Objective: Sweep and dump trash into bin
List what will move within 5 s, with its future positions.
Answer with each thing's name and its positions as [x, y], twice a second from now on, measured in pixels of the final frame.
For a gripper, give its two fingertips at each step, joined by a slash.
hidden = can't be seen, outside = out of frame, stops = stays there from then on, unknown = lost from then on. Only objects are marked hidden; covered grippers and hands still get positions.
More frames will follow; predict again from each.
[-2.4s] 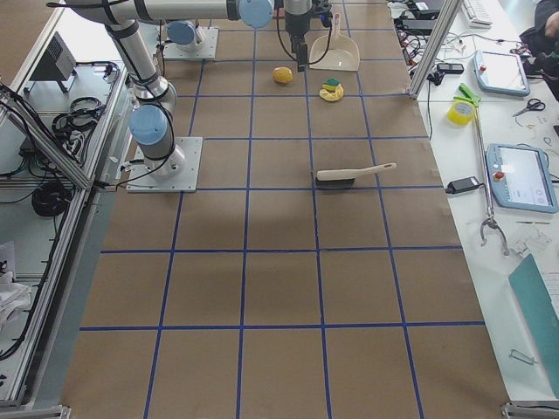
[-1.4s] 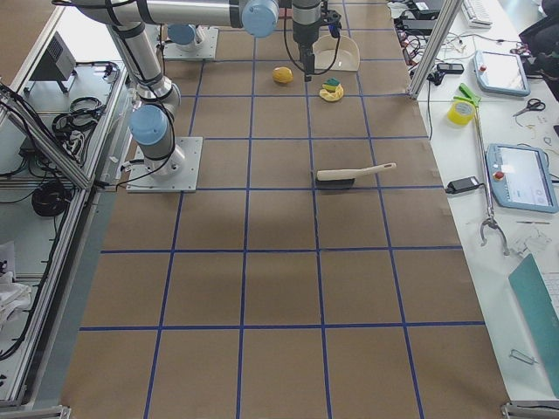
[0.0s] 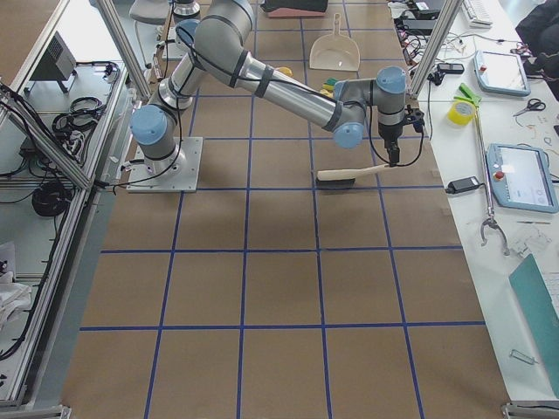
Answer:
cream hand brush with black bristles: [348, 175] [348, 175] [348, 175] [349, 176] [351, 170] [354, 152] [349, 134] [342, 116] [336, 101] [337, 97] [336, 88]
robot's left gripper: outside outside [319, 10]/[338, 9] [328, 18]/[346, 17] [329, 25]/[346, 25] [325, 27]/[342, 28] [329, 30]/[336, 30] stops
robot's right gripper: [387, 149]/[392, 166] [378, 161]/[383, 177] [375, 167]/[378, 179] [375, 170]/[378, 179] [378, 171]/[379, 176] [384, 154]/[385, 160] [375, 121]/[375, 126] [366, 105]/[365, 110] [360, 101]/[359, 106] [360, 97]/[359, 102] [360, 91]/[359, 96]

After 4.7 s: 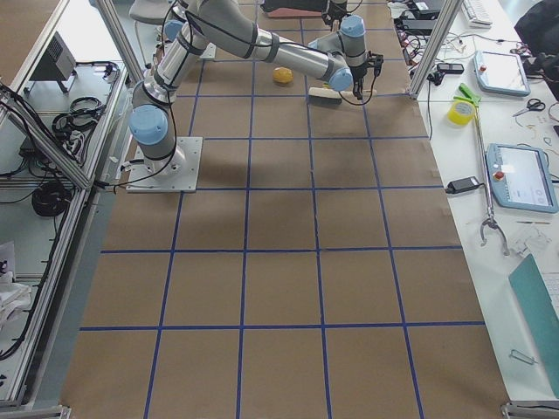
cream hand brush with black bristles: [337, 95] [336, 83] [334, 73] [332, 71] [329, 69] [326, 72] [322, 78] [317, 85] [317, 87] [322, 86] [326, 84]
robot's right gripper: [360, 95]/[359, 100] [360, 85]/[359, 90] [356, 70]/[354, 74] [350, 62]/[349, 67] [352, 65]/[351, 70] [347, 78]/[346, 82] [332, 89]/[330, 93] [334, 90]/[332, 94] [350, 87]/[349, 92] stops

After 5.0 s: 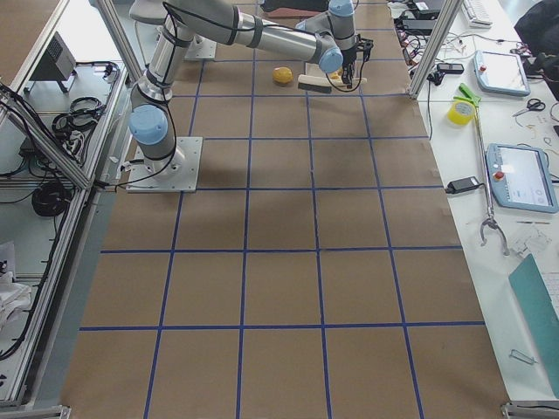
cream hand brush with black bristles: [326, 84] [324, 84] [327, 82] [333, 79] [339, 76] [338, 70] [336, 63] [332, 60] [326, 60] [319, 61] [312, 67]
beige dustpan: [330, 55] [331, 55] [331, 54] [332, 53] [332, 52] [332, 52] [332, 52] [332, 52] [329, 51] [326, 50] [317, 49]
yellow croissant: [340, 75] [339, 74] hidden hidden hidden hidden hidden [343, 65] [338, 62] [332, 60] hidden
robot's left gripper: [326, 37]/[332, 38] [326, 39]/[332, 39] [326, 39]/[333, 39] [326, 37]/[332, 37] [325, 37]/[331, 36] [325, 37]/[331, 36] [325, 36]/[332, 36] [325, 34]/[331, 34] [321, 30]/[327, 30] [315, 29]/[321, 29] [306, 29]/[312, 29]
robot's right gripper: [350, 84]/[349, 89] [347, 86]/[346, 91] [350, 83]/[349, 88] [358, 82]/[357, 87] [364, 77]/[363, 81] [364, 72]/[362, 76] [363, 65]/[360, 70] [354, 62]/[351, 66] [347, 60]/[344, 65] [343, 65]/[340, 70] [336, 77]/[333, 81]

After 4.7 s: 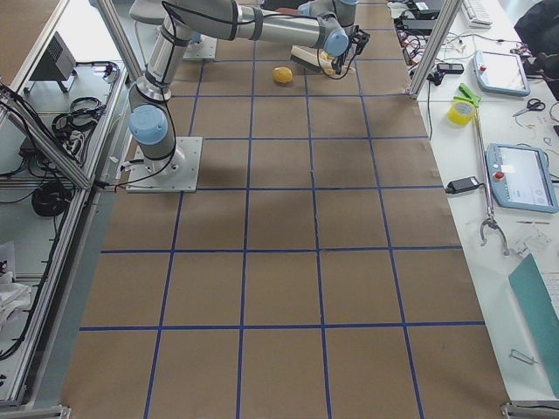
cream hand brush with black bristles: [316, 61] [308, 72] [302, 79] [300, 80] [298, 81] [295, 79] [292, 78] [293, 78] [297, 76] [301, 70] [303, 62]
beige dustpan: [325, 50] [312, 48] [302, 47] [299, 46] [298, 45] [297, 45] [297, 45] [297, 46] stops
robot's left gripper: [310, 28]/[317, 28] [303, 30]/[309, 30] [299, 33]/[305, 33] [297, 33]/[303, 33] [297, 35]/[303, 34] [299, 32]/[305, 31] stops
robot's right gripper: [340, 71]/[337, 75] [332, 81]/[330, 85] [328, 85]/[325, 89] [326, 86]/[323, 91] [321, 87]/[319, 92] [314, 87]/[312, 91] [313, 85]/[311, 89] [315, 85]/[313, 89] [321, 82]/[319, 86] [324, 76]/[322, 80] [326, 68]/[323, 73]

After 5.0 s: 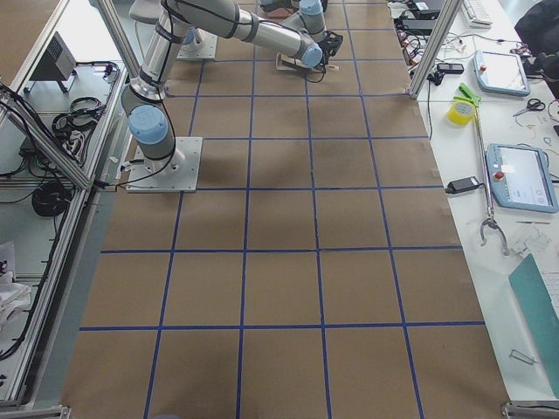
cream hand brush with black bristles: [303, 62] [303, 63] [304, 65] [309, 77] [319, 102] [330, 138] [338, 156] [344, 169] [344, 173] [344, 175] [343, 177]
beige dustpan: [300, 49] [301, 49] [301, 48] [302, 44] [304, 33] [309, 7] hidden hidden hidden hidden hidden
yellow potato-like lump: hidden hidden [293, 52] [294, 47] [296, 34] [300, 8] hidden hidden hidden hidden hidden
yellow croissant: hidden hidden [310, 57] hidden hidden [321, 3] hidden hidden hidden hidden hidden
robot's left gripper: [301, 30]/[307, 29] [302, 29]/[308, 29] [302, 29]/[309, 28] [303, 28]/[309, 28] [304, 19]/[311, 19] outside outside outside outside outside outside
robot's right gripper: [326, 69]/[323, 73] [323, 62]/[320, 66] [325, 67]/[323, 72] [333, 78]/[332, 83] [347, 103]/[347, 108] [359, 138]/[359, 144] [373, 164]/[373, 169] [374, 169]/[375, 174] [374, 173]/[375, 179] stops

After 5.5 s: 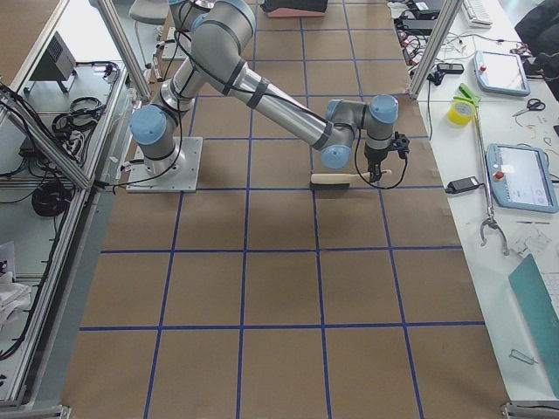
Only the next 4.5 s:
robot's left gripper: outside outside outside outside outside outside outside outside outside [330, 11]/[336, 11]
robot's right gripper: [370, 172]/[372, 182] [372, 167]/[374, 178] [365, 150]/[367, 162] [343, 98]/[344, 110] [320, 67]/[322, 79] [317, 64]/[319, 76] [323, 63]/[325, 75] [317, 63]/[320, 75] [317, 64]/[318, 72] [319, 51]/[319, 68]

